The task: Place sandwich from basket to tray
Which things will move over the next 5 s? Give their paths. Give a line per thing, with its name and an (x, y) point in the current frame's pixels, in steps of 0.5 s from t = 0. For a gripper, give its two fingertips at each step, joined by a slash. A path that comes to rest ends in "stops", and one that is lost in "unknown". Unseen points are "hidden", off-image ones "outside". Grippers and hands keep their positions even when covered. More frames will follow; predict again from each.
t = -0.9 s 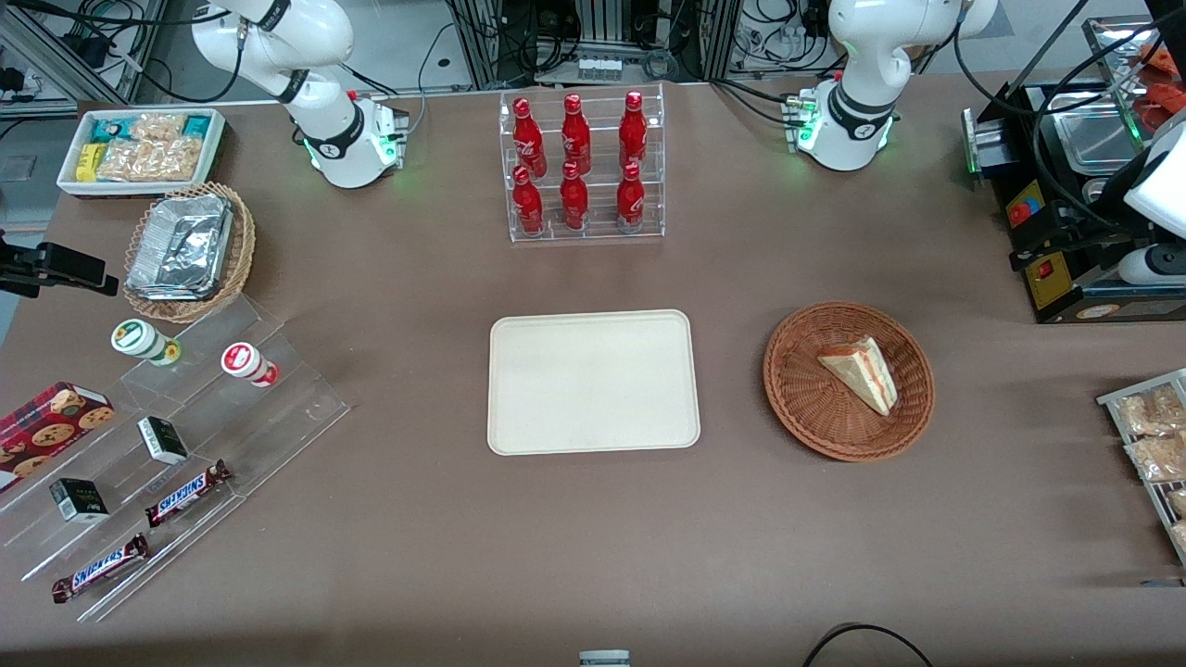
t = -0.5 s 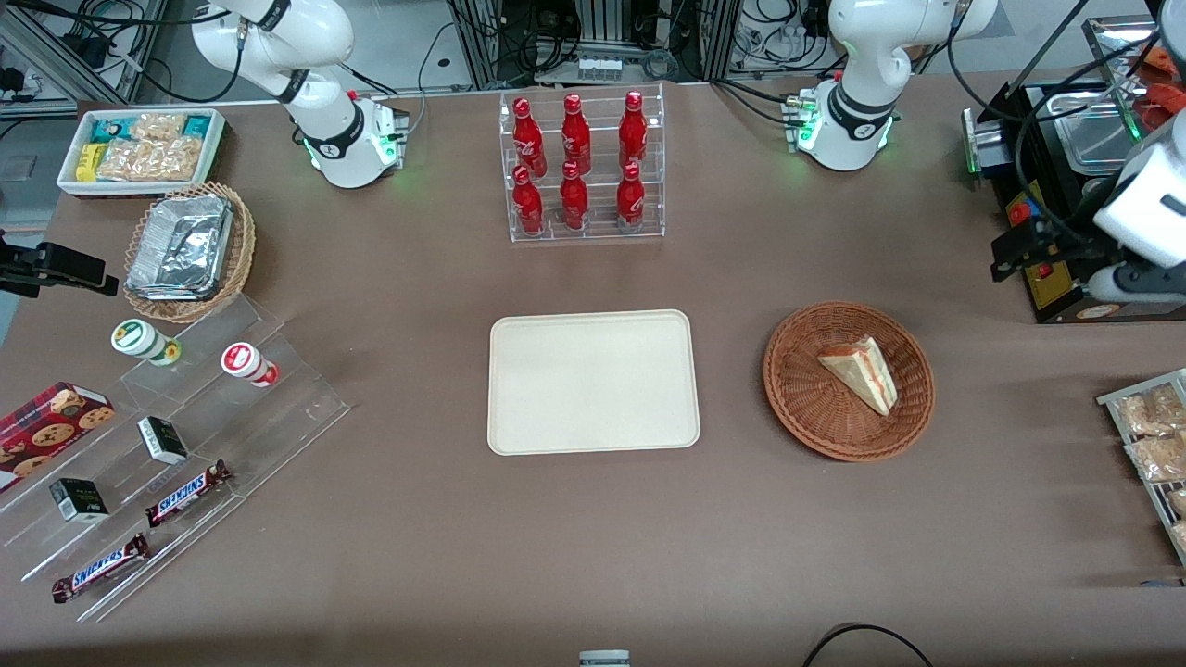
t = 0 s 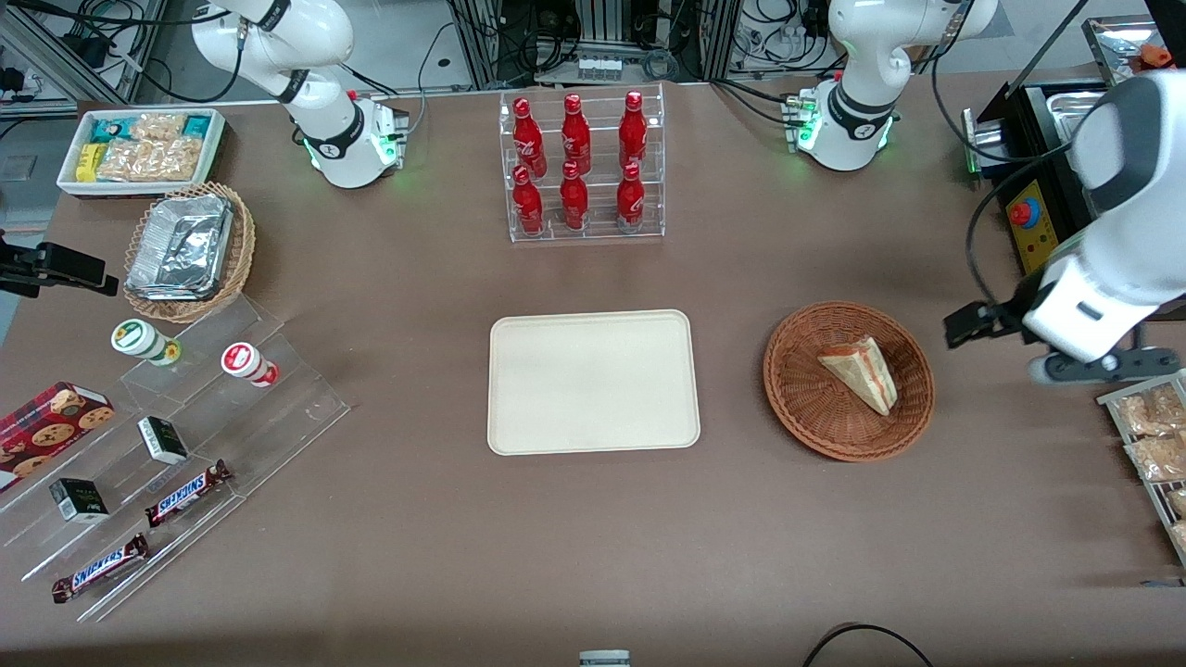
triangular sandwich: (860, 372) (860, 372) (860, 372) (860, 372) (858, 377) (855, 378) (768, 380) (667, 394) (608, 389) (600, 386) (595, 384)
gripper: (952, 341)/(1021, 336) (877, 380)/(931, 363) (860, 369)/(904, 345) (849, 378)/(887, 350) (847, 375)/(867, 360) (850, 371)/(862, 363) (756, 360)/(767, 355) (645, 372)/(656, 370) (607, 369)/(617, 370) (599, 371)/(608, 372) (591, 370)/(601, 371)

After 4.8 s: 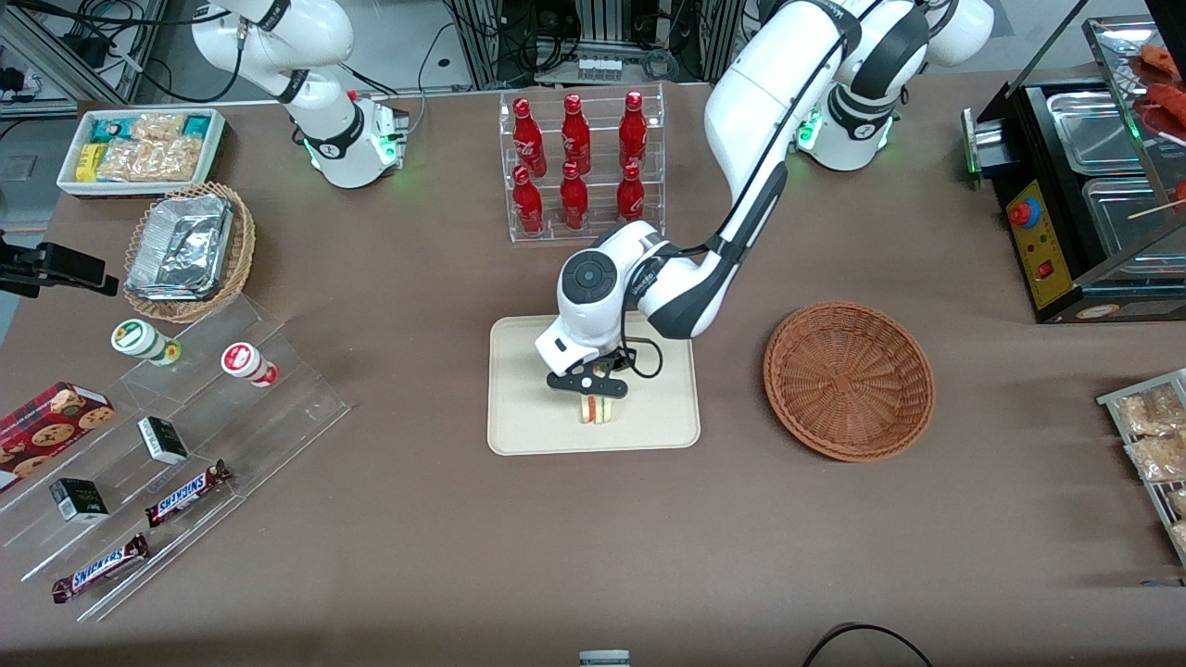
gripper: (593, 370)/(603, 371) (586, 370)/(605, 372) (558, 366)/(611, 371) (592, 351)/(652, 350) (718, 357)/(786, 344) (832, 348)/(904, 334) (909, 344)/(983, 329) (949, 321)/(1022, 306) (991, 302)/(1061, 295) (1000, 265)/(1072, 265) (1014, 257)/(1092, 256)

